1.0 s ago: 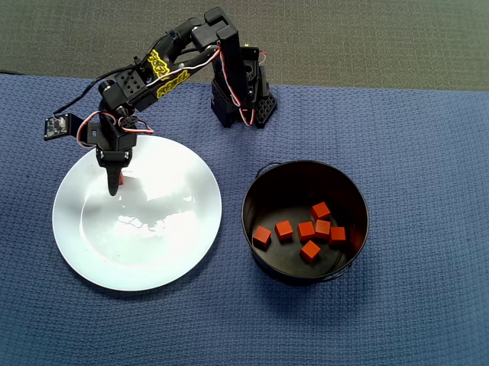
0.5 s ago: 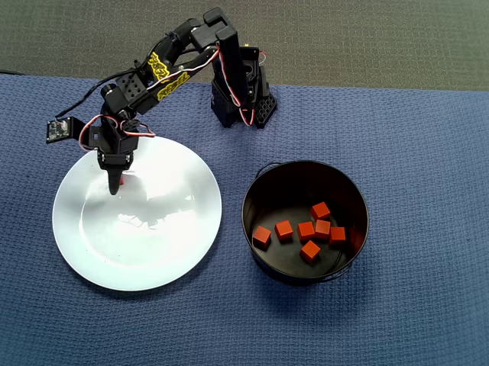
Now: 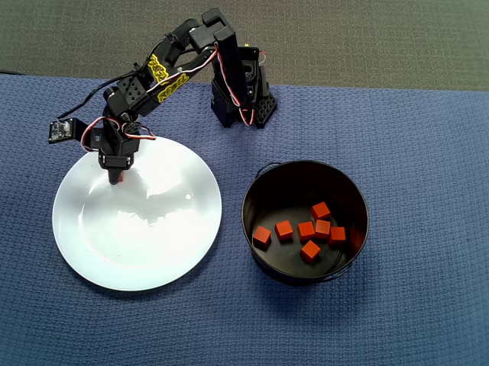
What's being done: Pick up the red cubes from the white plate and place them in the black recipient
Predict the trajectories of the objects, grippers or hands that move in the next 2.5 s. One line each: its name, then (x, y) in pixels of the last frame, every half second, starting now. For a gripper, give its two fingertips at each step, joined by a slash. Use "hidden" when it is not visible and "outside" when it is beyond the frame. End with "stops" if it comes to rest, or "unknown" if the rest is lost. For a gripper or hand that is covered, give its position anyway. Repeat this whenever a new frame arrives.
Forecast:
red cube: (117, 176) (147, 182) (242, 211) (305, 232) (311, 237) (317, 242)
gripper: (113, 173)/(113, 176) (118, 172)/(117, 174) (251, 204)/(251, 206) (266, 189)/(272, 200) (252, 175)/(253, 181) (241, 171)/(241, 174)

